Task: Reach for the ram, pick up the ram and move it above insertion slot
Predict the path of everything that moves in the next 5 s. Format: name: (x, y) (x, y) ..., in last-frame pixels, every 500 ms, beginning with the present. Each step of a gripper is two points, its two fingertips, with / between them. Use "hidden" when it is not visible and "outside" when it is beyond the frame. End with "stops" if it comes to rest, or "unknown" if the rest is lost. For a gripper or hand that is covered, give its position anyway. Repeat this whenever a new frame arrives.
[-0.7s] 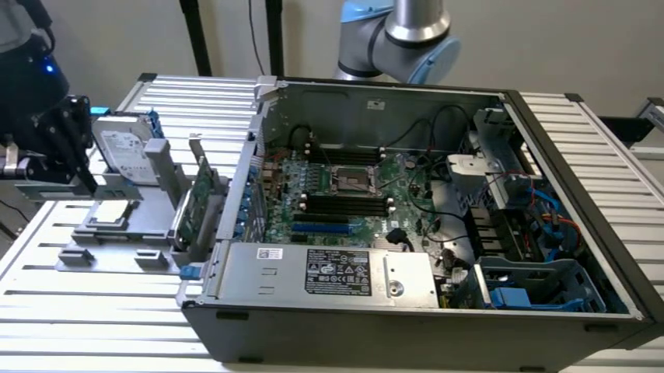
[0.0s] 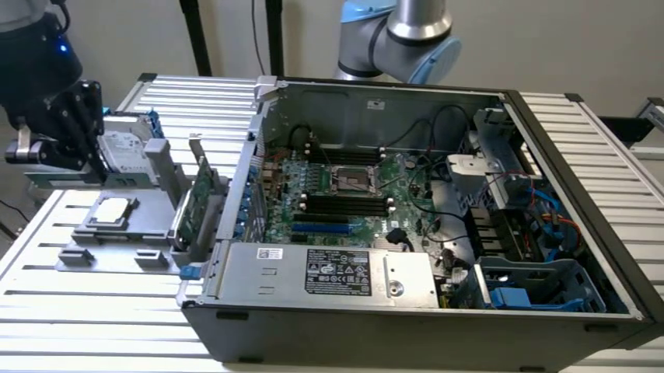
green RAM stick: (90, 180) (98, 173) (107, 166) (117, 160) (128, 154) (141, 149) (157, 147) (173, 145) (189, 144) (208, 142) (226, 139)
gripper: (109, 178)/(108, 180) (119, 171)/(118, 173) (130, 164)/(129, 166) (140, 156)/(139, 158) (151, 149)/(150, 151) (166, 144)/(166, 146) (184, 142)/(184, 144) (202, 140)/(202, 142) (220, 139)/(220, 141) (238, 137)/(238, 139) (257, 135)/(257, 137)

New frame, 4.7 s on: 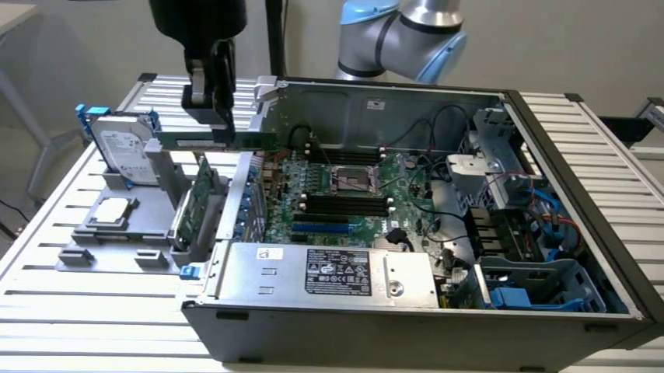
green RAM stick: (216, 141) (233, 138) (251, 136) (269, 133) (285, 130) (298, 126) (310, 121) (321, 117) (329, 115) (335, 114) (342, 113)
gripper: (246, 137)/(246, 138) (264, 135)/(264, 137) (281, 133)/(281, 134) (297, 130)/(297, 132) (311, 126)/(311, 128) (323, 122)/(324, 124) (335, 118)/(335, 119) (344, 113)/(345, 115) (353, 109)/(354, 111) (362, 108)/(362, 110) (367, 109)/(367, 111)

